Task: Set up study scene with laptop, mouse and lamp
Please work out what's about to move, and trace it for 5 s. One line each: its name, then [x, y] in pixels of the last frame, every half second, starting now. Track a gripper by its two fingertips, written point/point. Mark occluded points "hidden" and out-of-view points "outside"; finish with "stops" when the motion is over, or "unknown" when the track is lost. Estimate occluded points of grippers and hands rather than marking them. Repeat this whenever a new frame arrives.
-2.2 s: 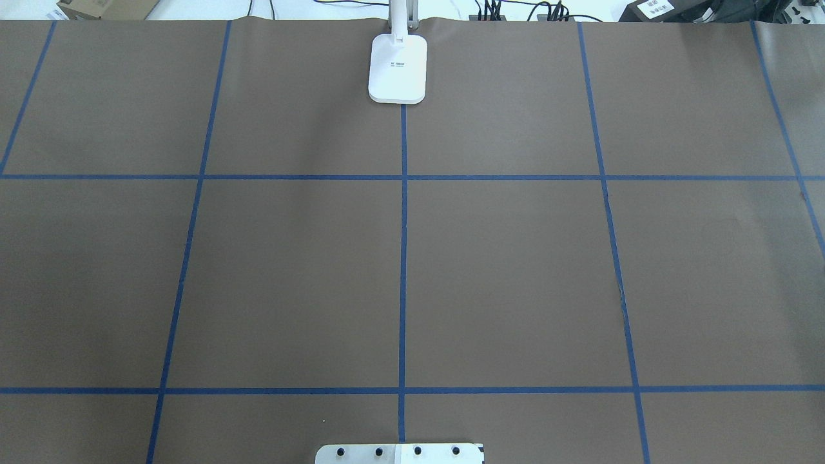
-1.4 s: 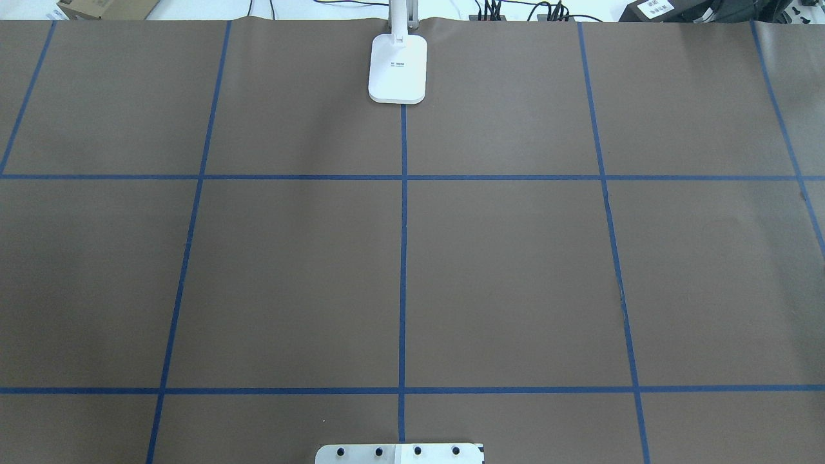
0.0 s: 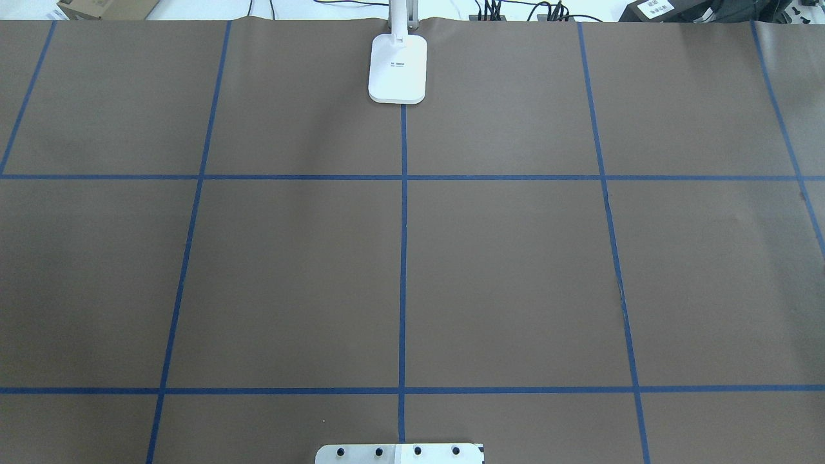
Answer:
grey open laptop: hidden hidden hidden hidden hidden [8, 247] [89, 181] [193, 162] [270, 167] [311, 170] [346, 172]
robot's left gripper: outside outside outside outside outside outside outside [145, 72]/[146, 70] [245, 79]/[246, 77] [320, 84]/[320, 82] [356, 100]/[356, 98]

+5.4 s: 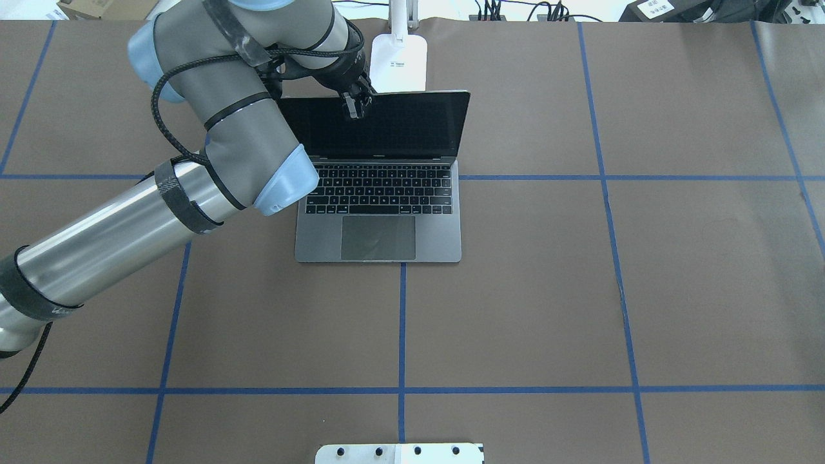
robot's left gripper: [373, 100]/[372, 98] [371, 94]/[370, 90] [367, 115]/[366, 71] [312, 167]/[329, 108] [201, 225]/[246, 181] [80, 226]/[139, 212] outside outside outside outside outside

